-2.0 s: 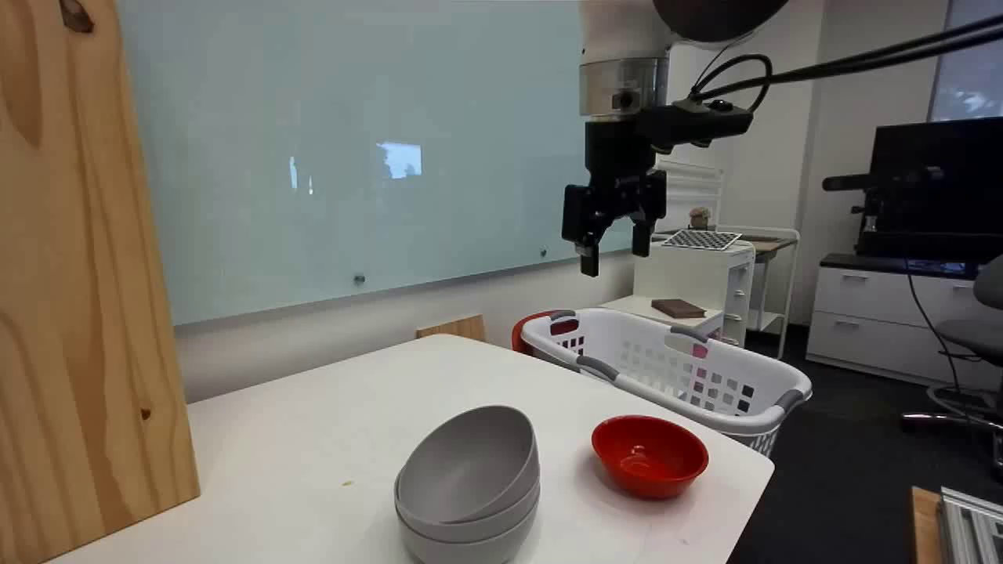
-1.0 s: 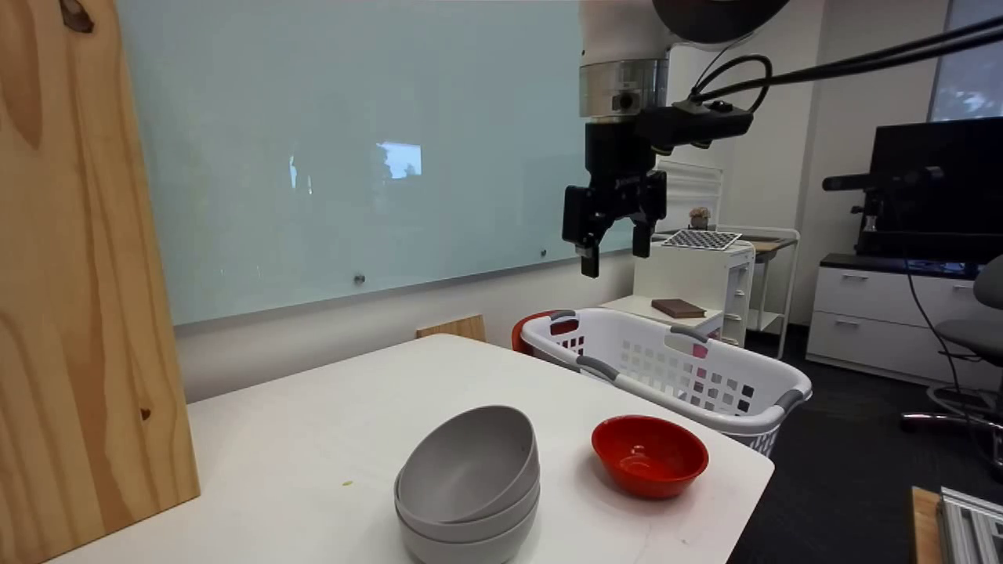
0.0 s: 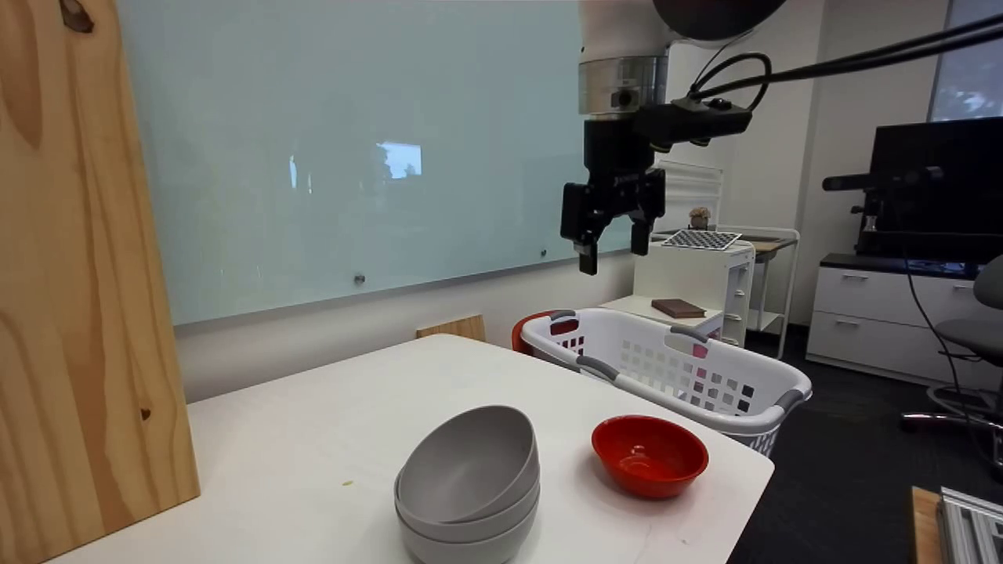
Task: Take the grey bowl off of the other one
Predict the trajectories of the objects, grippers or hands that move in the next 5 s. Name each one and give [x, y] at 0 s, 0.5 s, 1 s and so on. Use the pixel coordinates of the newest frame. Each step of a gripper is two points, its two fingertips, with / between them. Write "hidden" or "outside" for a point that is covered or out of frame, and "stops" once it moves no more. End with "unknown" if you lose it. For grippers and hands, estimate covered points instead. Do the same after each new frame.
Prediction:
grey bowl: [469, 468] [469, 468] [469, 468] [469, 468] [469, 468] [469, 468] [469, 468] [469, 468] [470, 467] [481, 465] [519, 472]
stack of grey bowls: [467, 511] [467, 511] [467, 511] [467, 511] [467, 511] [467, 511] [467, 511] [467, 511] [469, 507] [477, 499] [505, 503]
gripper: [635, 251]/[588, 269] [587, 235]/[540, 244] [548, 290]/[501, 296] [525, 346]/[475, 349] [534, 352]/[485, 364] [549, 364]/[504, 384] [559, 366]/[514, 384] [561, 389]/[516, 406] [567, 405]/[526, 428] [565, 421]/[537, 442] [572, 447]/[567, 453]

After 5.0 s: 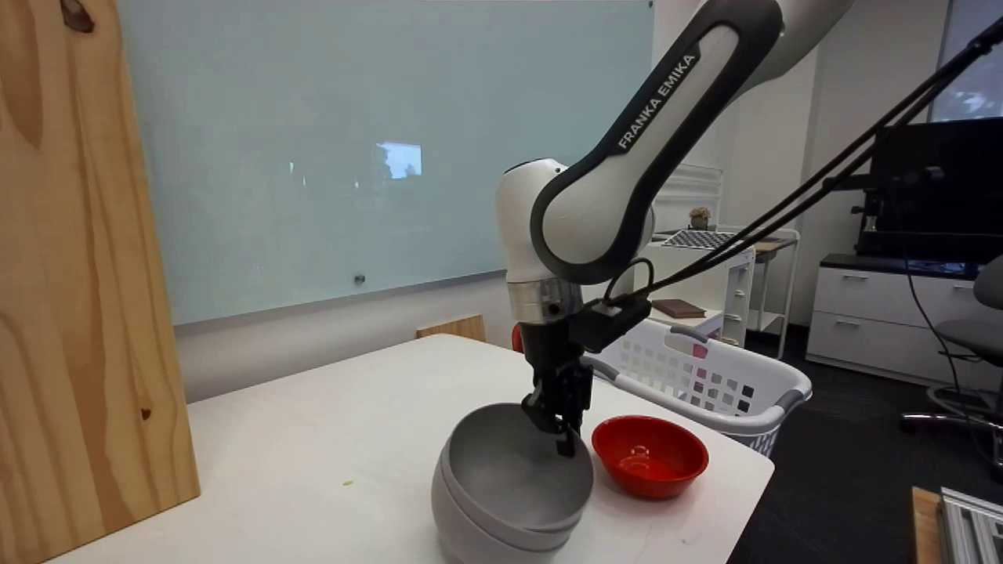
grey bowl: [519, 472] [513, 479] [457, 484] [441, 454] [428, 371] [464, 328] [485, 326] [496, 350] [499, 383] [501, 404] [508, 419]
stack of grey bowls: [505, 503] [503, 513] [473, 522] stops
gripper: [572, 447]/[567, 453] [556, 443]/[552, 446] [507, 429]/[503, 432] [493, 402]/[489, 405] [484, 325]/[479, 328] [520, 298]/[516, 299] [539, 307]/[534, 308] [549, 330]/[544, 331] [551, 363]/[547, 364] [553, 387]/[548, 388] [559, 403]/[554, 403]

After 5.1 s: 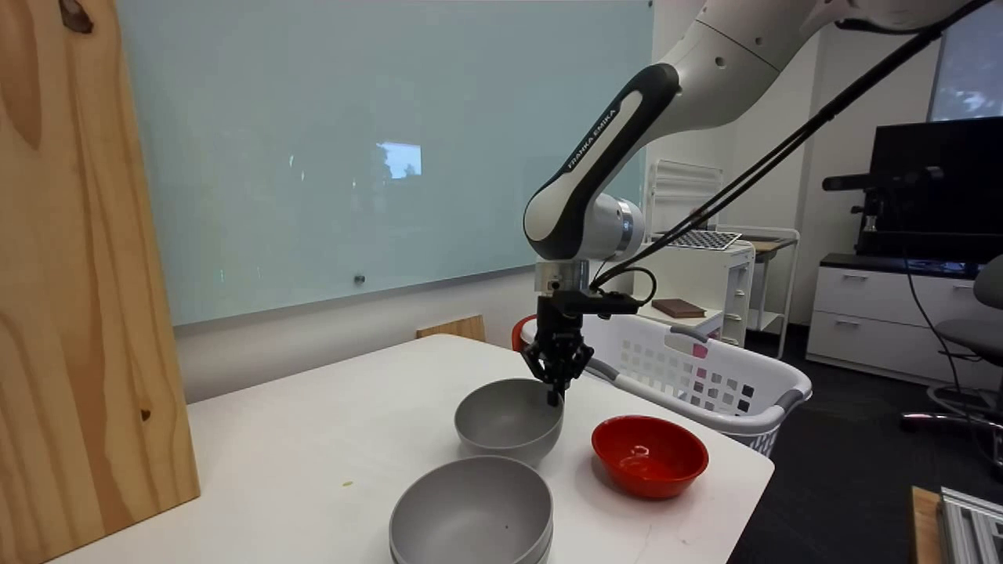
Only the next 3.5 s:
gripper: [559, 405]/[554, 405] [564, 417]/[558, 418] [570, 413]/[541, 419] [560, 379]/[516, 392] [543, 342]/[497, 359] [542, 321]/[496, 336] stops

